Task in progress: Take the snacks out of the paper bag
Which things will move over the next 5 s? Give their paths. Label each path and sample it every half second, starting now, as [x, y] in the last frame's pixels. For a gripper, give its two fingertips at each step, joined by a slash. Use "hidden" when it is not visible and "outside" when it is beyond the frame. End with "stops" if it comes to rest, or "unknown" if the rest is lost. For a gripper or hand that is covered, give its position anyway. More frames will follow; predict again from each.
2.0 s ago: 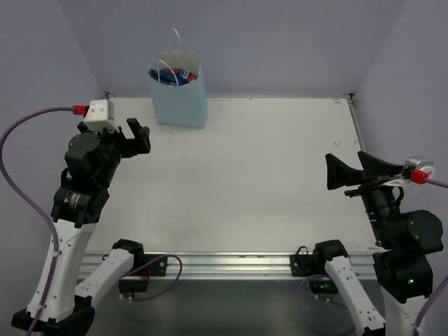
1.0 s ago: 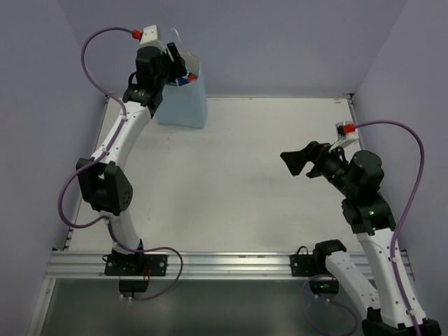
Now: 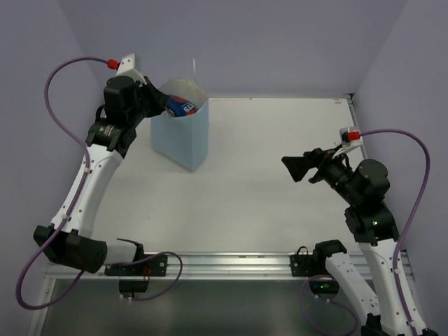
light blue paper bag: [181, 126] [175, 156] [174, 156] [174, 156] [175, 156] [208, 155] [251, 155] [255, 160] [257, 163] stops
dark blue Burts chips bag: [178, 107] [168, 146] [167, 146] [167, 146] [169, 145] [201, 147] [243, 151] [250, 155] [253, 158] stops
blue and white chips bag: hidden [165, 155] [165, 155] [165, 155] [166, 154] [197, 156] [240, 159] [247, 162] [250, 164] stops
robot's left gripper: [167, 96]/[167, 96] [154, 140]/[155, 140] [136, 150]/[161, 146] [126, 156]/[153, 150] [123, 155]/[151, 150] [141, 139]/[167, 137] [201, 141]/[223, 141] [228, 150]/[249, 149] [229, 151]/[250, 150] [220, 124]/[244, 123] [236, 153]/[257, 153]
robot's right gripper: [284, 157]/[304, 152] [247, 155]/[265, 144] [194, 135]/[217, 127] [188, 129]/[200, 126] [194, 128]/[195, 128] [232, 128]/[233, 128] [270, 123]/[270, 123] [281, 137]/[281, 137] stops

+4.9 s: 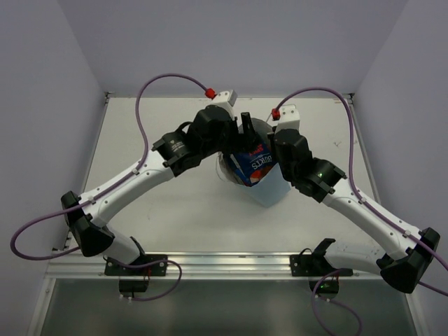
light blue paper bag: [256, 163] [257, 163] [257, 163] [256, 163] [258, 164] [276, 157] [271, 153] [264, 160] [265, 160] [262, 162] [261, 164]
dark blue Burts chips bag: [253, 158] [253, 158] [253, 158] [250, 151] [183, 115] [182, 151] [186, 168] stops
blue and white chips bag: [250, 164] [250, 164] [250, 164] [250, 164] [253, 161] [274, 157] [268, 154] [261, 161] [262, 162] [260, 164] [259, 167]
robot's left gripper: [239, 141]/[260, 141] [227, 156]/[248, 155] [236, 151]/[249, 150] [244, 135]/[244, 135] [170, 107]/[170, 107] [171, 140]/[171, 140] [163, 167]/[180, 158] [190, 134]/[210, 132] [243, 156]/[264, 163] [239, 148]/[261, 160] [245, 154]/[261, 165]
robot's right gripper: [279, 138]/[279, 138] [279, 138]/[279, 138] [278, 139]/[278, 139] [279, 139]/[279, 139] [285, 140]/[286, 140] [299, 117]/[299, 117] [289, 131]/[290, 131] [279, 138]/[279, 138] [274, 142]/[274, 141] [275, 144]/[276, 144] [273, 146]/[274, 146]

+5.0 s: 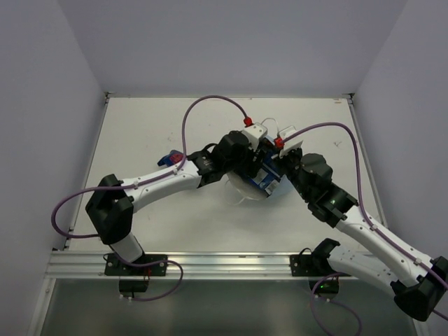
blue and white chips bag: [259, 167] [258, 167] [237, 164] [171, 171] [164, 193] stops
purple snack bag: hidden hidden hidden [263, 153] [262, 154] [262, 155] [262, 158] [261, 159] [260, 162] hidden hidden
robot's left gripper: [245, 154]/[261, 165] [251, 163]/[251, 163] [226, 147]/[226, 147] [154, 174]/[154, 174] [142, 190]/[161, 185] [194, 147]/[215, 156] [245, 151]/[256, 173] [259, 154]/[261, 175] [260, 145]/[264, 160] [265, 144]/[268, 159] [270, 145]/[272, 154]
robot's right gripper: [273, 146]/[274, 146] [273, 146]/[274, 146] [280, 143]/[280, 143] [282, 142]/[283, 142] [282, 143]/[282, 143] [278, 145]/[278, 145] [276, 148]/[276, 148] [274, 151]/[274, 151] stops

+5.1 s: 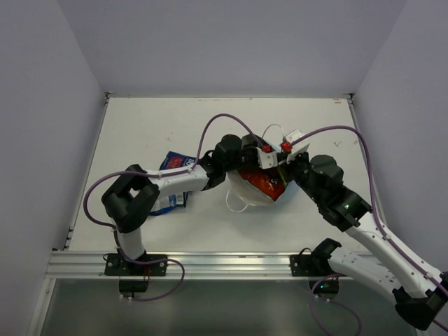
light blue paper bag: [262, 171] [262, 171] [271, 165] [274, 166] [274, 166] [271, 167] [265, 170] [264, 172] [261, 172] stops
teal Fox's candy bag: hidden hidden [274, 157] [235, 118] [219, 131] [223, 148] stops
green and yellow candy bag: [282, 174] [282, 174] [293, 178] hidden hidden [291, 179] [283, 179] [281, 177] [281, 172] hidden hidden
purple snack bag: hidden hidden hidden [272, 158] [271, 158] [266, 161] [257, 166] [259, 169] [262, 169] [262, 162] [262, 164]
red chips bag: [262, 182] [262, 183] [269, 178] [272, 176] [272, 177] [268, 180] [261, 185] [262, 188] [262, 186] [262, 181] [262, 185]
robot's left gripper: [271, 147]/[272, 152] [271, 151]/[271, 153] [260, 142]/[261, 144] [206, 112]/[207, 114] [201, 124]/[203, 125] [198, 124]/[217, 140] [231, 128]/[243, 156] [256, 146]/[269, 168] [254, 147]/[273, 160] [255, 150]/[274, 158] [263, 162]/[278, 165]
robot's right gripper: [276, 154]/[277, 154] [277, 154]/[277, 153] [286, 148]/[287, 148] [288, 149]/[288, 149] [286, 149]/[287, 149] [277, 151]/[278, 151] [273, 153]/[273, 153] [280, 147]/[280, 147] [280, 136]/[280, 135] [282, 138]/[282, 137] [278, 146]/[278, 145]

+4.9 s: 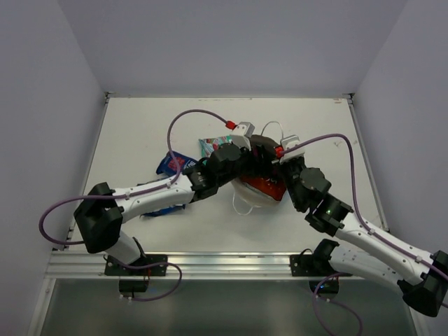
light blue paper bag: [260, 171] [259, 174] [258, 175] [259, 174] [260, 174] [263, 177] [266, 174] [272, 174] [271, 172] [268, 170] [265, 169]
green and yellow candy bag: hidden hidden hidden [279, 179] [280, 179] [280, 178] [267, 162] [197, 109] [184, 112] [161, 131] hidden
red chips bag: [262, 185] [261, 188] [260, 188] [260, 188] [262, 188] [263, 192] [265, 188] [273, 182] [271, 189] [269, 185] [266, 183]
robot's left gripper: [262, 160]/[277, 163] [261, 164]/[276, 166] [266, 155]/[279, 156] [271, 159]/[281, 160] [279, 160]/[279, 160] [273, 157]/[273, 157] [255, 140]/[255, 140] [185, 80]/[185, 80] [172, 93]/[172, 93] [154, 131]/[176, 126] [209, 122]/[227, 141]
robot's right gripper: [279, 145]/[280, 145] [275, 148]/[276, 148] [275, 150]/[275, 150] [275, 150]/[275, 150] [276, 150]/[277, 150] [281, 148]/[282, 148] [288, 147]/[288, 147] [294, 150]/[294, 150] [290, 143]/[291, 143] [287, 136]/[288, 136] [280, 134]/[280, 134]

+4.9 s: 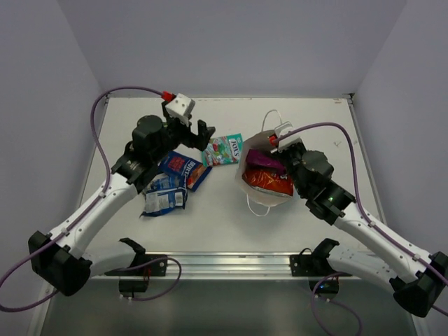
light blue paper bag: [266, 169] [262, 171] [260, 176] [264, 178] [262, 180] [259, 181] [259, 183] [259, 181] [263, 174] [271, 166] [275, 166]
purple snack bag: [265, 161] [262, 167] [261, 171] [265, 173] [263, 175] [262, 176] [262, 176] [262, 175] [263, 167] [245, 130] [214, 111]
red chips bag: [267, 181] [264, 186] [263, 189] [268, 192] [265, 193] [262, 194] [262, 195] [260, 195] [264, 191] [271, 175] [273, 171]
robot's left gripper: [191, 115]/[213, 128] [251, 154]/[260, 179] [259, 162]/[262, 182] [267, 160]/[269, 181] [255, 159]/[258, 180] [254, 165]/[255, 184] [256, 162]/[256, 176] [257, 170]/[257, 170] [257, 162]/[257, 162] [236, 128]/[236, 128] [188, 88]/[188, 88]
robot's right gripper: [282, 133]/[282, 133] [277, 140]/[277, 140] [278, 143]/[278, 143] [282, 146]/[282, 146] [278, 148]/[278, 148] [277, 149]/[277, 148] [274, 150]/[275, 150] [276, 149]/[277, 149] [281, 146]/[282, 146] [288, 148]/[288, 148] [289, 153]/[290, 153]

